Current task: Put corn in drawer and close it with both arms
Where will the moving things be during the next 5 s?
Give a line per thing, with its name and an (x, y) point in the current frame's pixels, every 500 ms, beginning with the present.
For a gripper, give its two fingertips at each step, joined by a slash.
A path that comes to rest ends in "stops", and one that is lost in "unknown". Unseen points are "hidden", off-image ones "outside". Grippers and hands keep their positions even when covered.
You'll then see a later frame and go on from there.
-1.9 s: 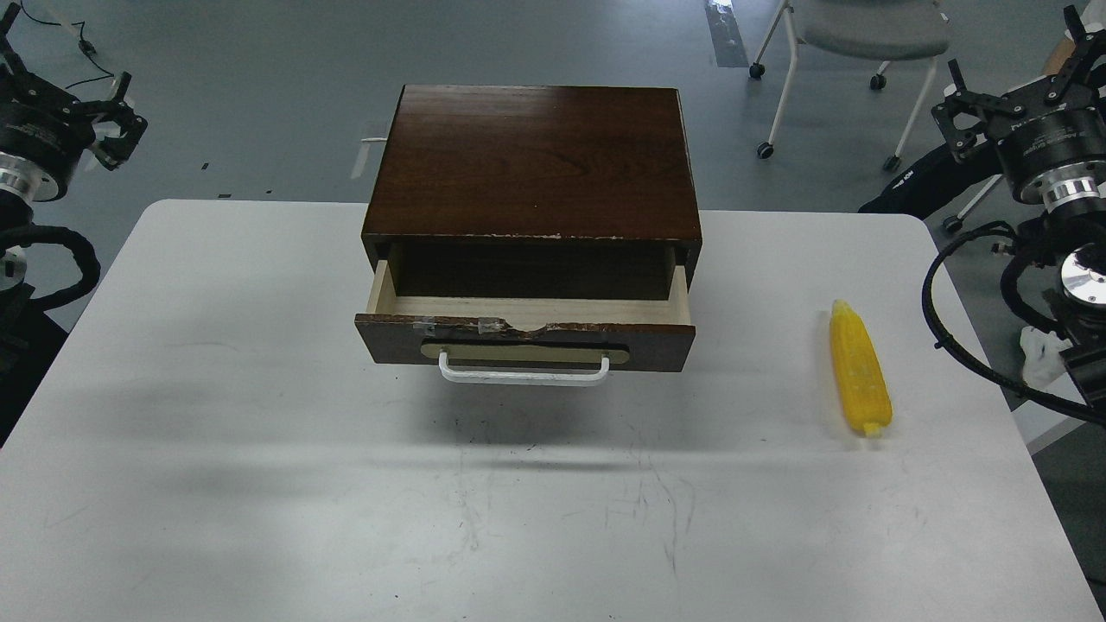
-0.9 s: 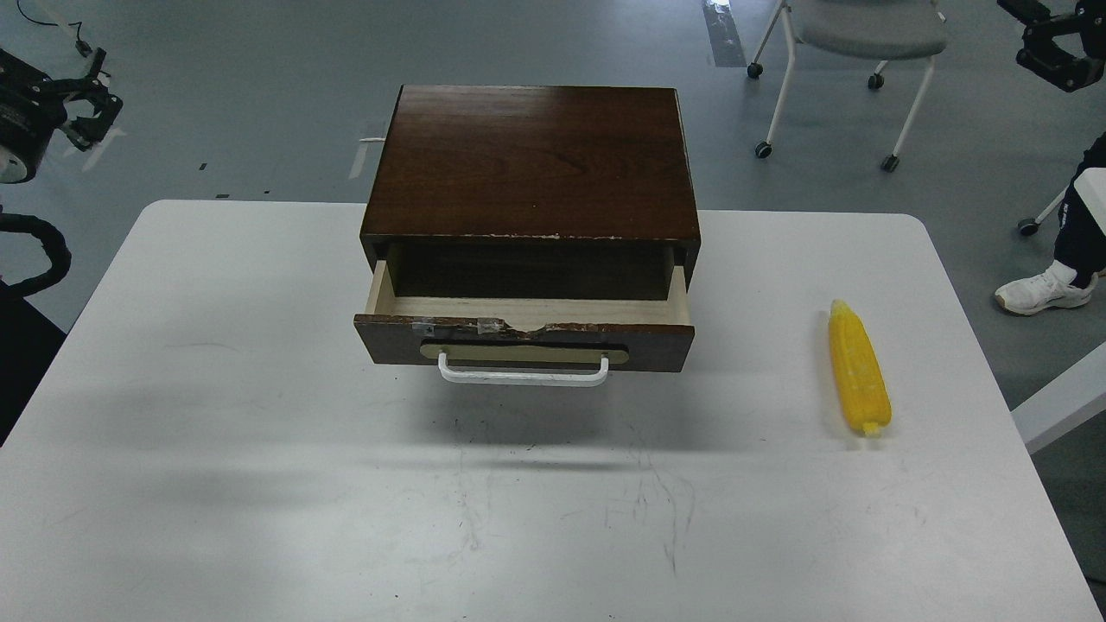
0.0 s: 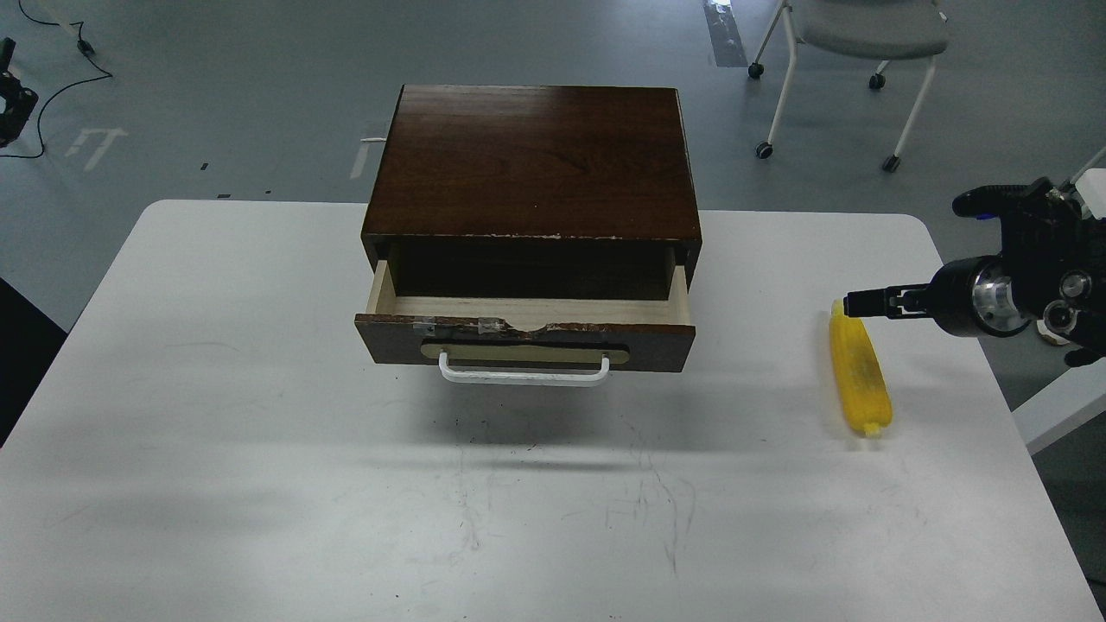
yellow corn cob: (859, 368) (859, 364) (863, 260) (828, 109) (561, 150) (504, 277) (489, 287) (459, 272) (476, 276) stops
robot's left gripper: outside outside outside outside outside outside outside outside outside (461, 279)/(461, 279) (453, 432)/(453, 432)
robot's right gripper: (844, 311)/(904, 310) (846, 351)/(878, 351) (855, 311)/(864, 311) (774, 71)/(778, 69) (508, 178)/(511, 169) (509, 304)/(508, 260) (494, 313)/(495, 241) (494, 72)/(562, 33) outside outside (984, 10)/(891, 63)

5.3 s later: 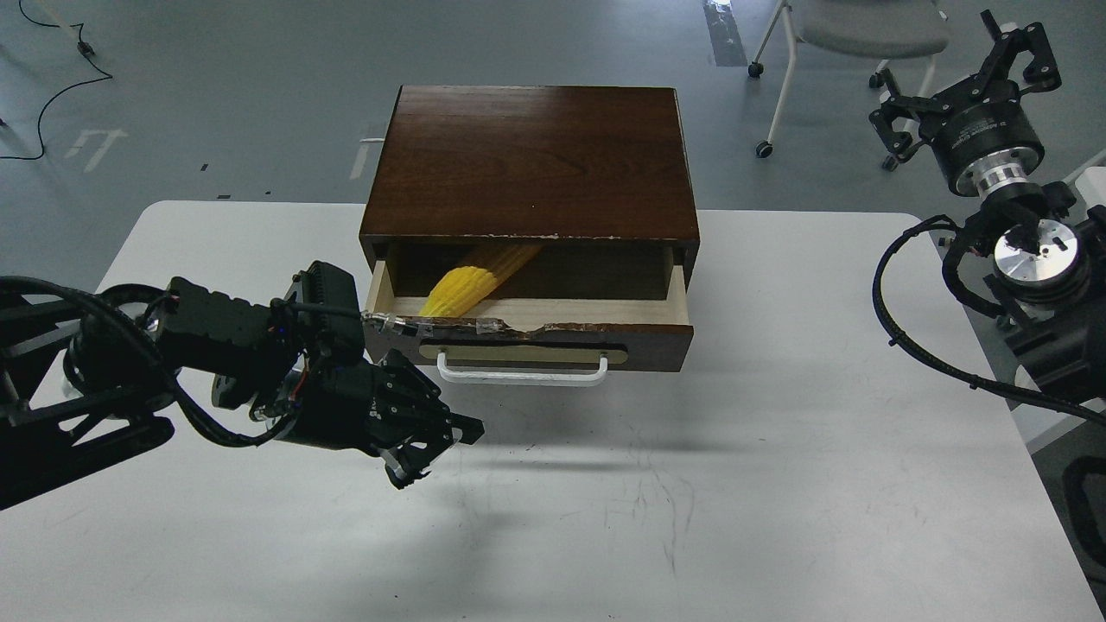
yellow corn cob: (480, 278) (480, 278) (480, 277) (478, 271) (473, 259) (473, 252) hidden hidden hidden hidden hidden
wooden drawer with white handle: (525, 314) (525, 314) (525, 313) (525, 306) (526, 291) (527, 280) stops
robot's left gripper: (483, 433)/(483, 433) (487, 401)/(487, 401) (473, 381)/(473, 381) (468, 356)/(468, 356) (451, 330)/(451, 330) (454, 315)/(454, 315) (455, 297)/(455, 297) (474, 294)/(474, 294) (426, 15)/(415, 44) outside outside/(183, 58)
robot's right gripper: (983, 19)/(891, 71) (977, 24)/(887, 77) (976, 21)/(886, 74) (974, 21)/(885, 74) (974, 21)/(885, 74) (976, 20)/(886, 73) (980, 17)/(890, 71) (984, 12)/(892, 67) (1005, 6)/(910, 61) (1016, 16)/(922, 69) (1010, 25)/(914, 69)

